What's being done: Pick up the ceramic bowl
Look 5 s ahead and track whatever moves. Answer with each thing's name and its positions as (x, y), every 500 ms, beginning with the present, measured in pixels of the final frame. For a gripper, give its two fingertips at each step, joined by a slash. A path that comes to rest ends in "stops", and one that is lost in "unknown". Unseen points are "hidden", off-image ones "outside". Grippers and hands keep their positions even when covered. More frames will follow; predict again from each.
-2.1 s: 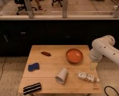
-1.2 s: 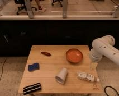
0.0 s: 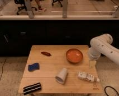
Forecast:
robot's right gripper: (91, 67)/(87, 54) (89, 64)/(85, 51) (87, 62)/(82, 50) (86, 62)/(80, 51) (85, 63)/(79, 52) (84, 64)/(78, 53) (83, 64)/(77, 54) (82, 64)/(77, 54) (82, 64)/(77, 55) stops

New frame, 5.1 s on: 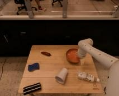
orange ceramic bowl: (74, 56) (74, 56) (74, 56) (74, 56) (73, 54) (74, 53) (73, 52) (72, 52) (71, 52) (71, 51) (70, 50)
robot's right gripper: (81, 64)/(76, 55) (81, 64)/(76, 55) (81, 64)/(76, 55) (80, 63)/(76, 56) (78, 60)/(77, 58) (78, 57)/(78, 56) (78, 56)/(77, 55) (77, 55)/(77, 54) (76, 54)/(76, 53) (75, 53)/(75, 52) (75, 52)/(75, 51)

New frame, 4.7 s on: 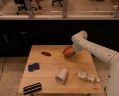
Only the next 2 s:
orange ceramic bowl: (70, 51) (70, 50) (69, 49) (69, 48) (68, 48)
robot's right gripper: (76, 53)/(75, 52) (75, 52)/(74, 51) (75, 51)/(74, 50) (74, 50)/(74, 49) (74, 49)/(74, 49)

